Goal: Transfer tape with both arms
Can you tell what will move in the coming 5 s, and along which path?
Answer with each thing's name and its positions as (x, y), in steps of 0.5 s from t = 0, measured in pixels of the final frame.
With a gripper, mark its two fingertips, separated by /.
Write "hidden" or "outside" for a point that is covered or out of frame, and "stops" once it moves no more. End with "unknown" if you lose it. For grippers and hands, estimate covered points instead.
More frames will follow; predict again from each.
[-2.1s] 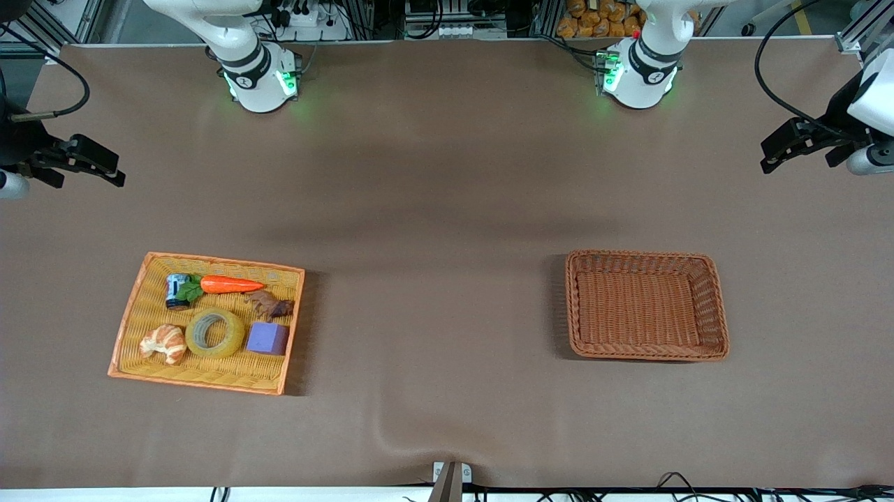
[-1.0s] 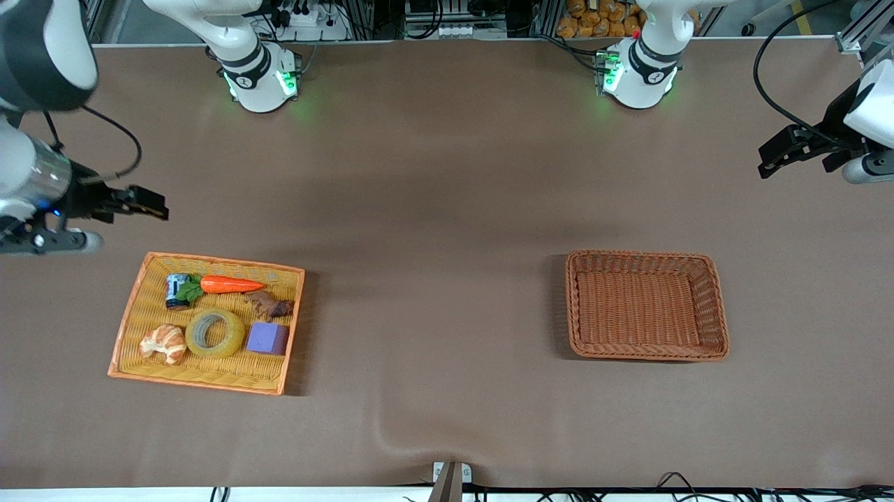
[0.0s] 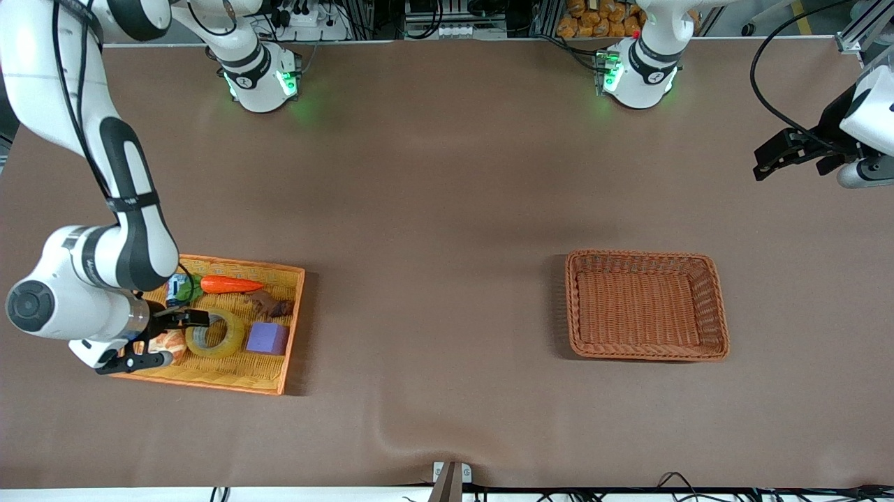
yellow tape roll: (215, 333) (217, 331) (219, 329) (201, 330) (184, 326) (216, 307) (312, 287) (384, 280) (457, 272) stops
robot's left gripper: (759, 176)/(817, 170) (753, 175)/(810, 170) (754, 175)/(811, 170) (757, 175)/(814, 170) (772, 173)/(828, 167) (772, 173)/(829, 167) (772, 173)/(828, 167) (772, 173)/(828, 167) (771, 173)/(828, 167) (762, 180)/(817, 174) (744, 207)/(797, 203)
robot's right gripper: (166, 329)/(204, 323) (177, 329)/(214, 326) (190, 327)/(205, 326) (181, 333)/(190, 333) (138, 328)/(148, 326) (183, 320)/(193, 315) (284, 296)/(293, 291) (386, 284)/(396, 282) (431, 276)/(440, 274) (416, 281)/(449, 277) (356, 297)/(398, 292)

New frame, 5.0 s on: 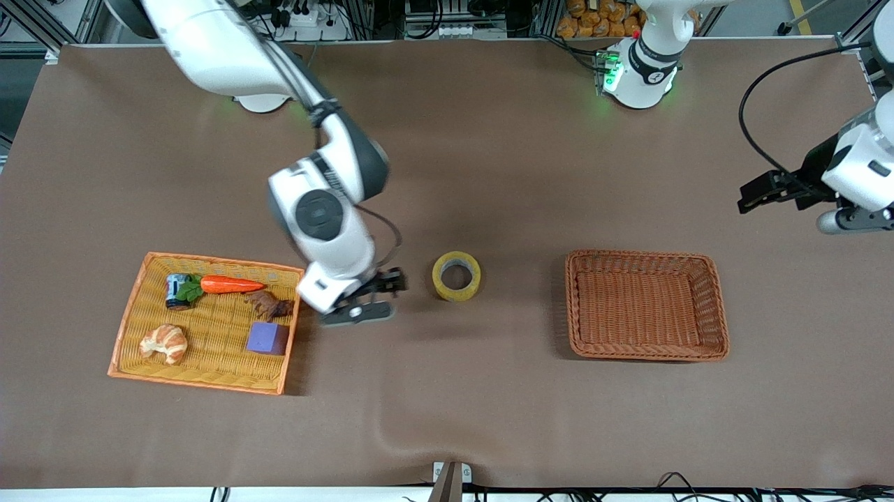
yellow tape roll: (457, 276) (457, 276) (457, 276) (457, 276) (457, 276) (456, 276) (455, 279) (472, 293) (572, 317) (665, 315) (648, 301)
robot's left gripper: (743, 209)/(795, 205) (692, 244)/(741, 244) (612, 266)/(658, 268) (511, 269)/(552, 272) (456, 273)/(494, 274) (458, 288)/(494, 289) (463, 284)/(473, 285) (475, 293)/(484, 294) (595, 317)/(606, 316) (700, 315)/(710, 314) (666, 301)/(676, 300)
robot's right gripper: (348, 299)/(391, 293) (249, 292)/(293, 275) (223, 229)/(267, 213) (150, 208)/(201, 198) (77, 208)/(137, 205) (78, 203)/(139, 203) (71, 190)/(131, 193) (56, 177)/(117, 182) (50, 175)/(111, 181) (44, 175)/(106, 181) (71, 179)/(127, 176)

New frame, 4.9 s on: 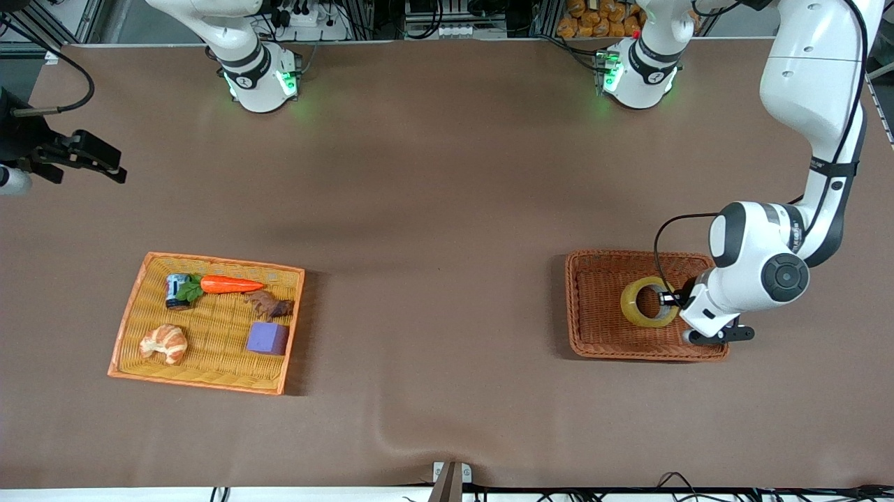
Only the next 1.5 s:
robot's left gripper: (667, 302)/(676, 301) (688, 313)/(720, 310) (772, 251)/(833, 249) (793, 193)/(855, 197)

